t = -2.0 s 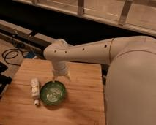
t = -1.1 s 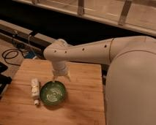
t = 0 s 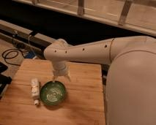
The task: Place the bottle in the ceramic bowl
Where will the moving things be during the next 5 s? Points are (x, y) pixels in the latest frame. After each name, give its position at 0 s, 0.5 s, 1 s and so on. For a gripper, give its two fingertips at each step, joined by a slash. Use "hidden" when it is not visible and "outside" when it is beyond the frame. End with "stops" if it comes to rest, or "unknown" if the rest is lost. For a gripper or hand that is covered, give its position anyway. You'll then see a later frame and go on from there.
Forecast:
robot's right gripper: (55, 82)/(71, 80) (58, 77)/(73, 76) (52, 68)/(66, 66) (45, 67)/(60, 64) (45, 67)/(60, 64) (36, 71)/(50, 66) (32, 77)/(46, 71) (32, 77)/(46, 72) (31, 81)/(44, 75) (27, 85)/(41, 79) (27, 86)/(40, 80)

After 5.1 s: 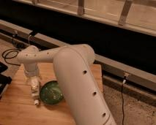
clear plastic bottle with white cap: (36, 91) (36, 91) (35, 92) (34, 93) (34, 93) (33, 93) (31, 91) (30, 86) (30, 82) (33, 82) (41, 85)
robot's right gripper: (27, 85)/(40, 80) (28, 87)/(42, 81) (27, 91)/(40, 85) (26, 93)/(38, 88) (32, 90)/(34, 90) (32, 90)/(33, 90) (28, 86)/(29, 86) (27, 84)/(28, 83) (27, 80)/(28, 80) (31, 75)/(32, 75) (39, 79)/(40, 79)

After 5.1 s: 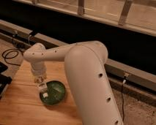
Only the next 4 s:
clear plastic bottle with white cap: (42, 86) (44, 87) (46, 88) (48, 91) (49, 91) stops
robot's right gripper: (40, 80)/(41, 80) (41, 81)/(42, 80) (45, 82)/(46, 82) (47, 85)/(49, 85) (47, 86)/(49, 85) (47, 86)/(49, 85) (47, 86)/(49, 85) (42, 87)/(53, 84) (40, 87)/(56, 83)

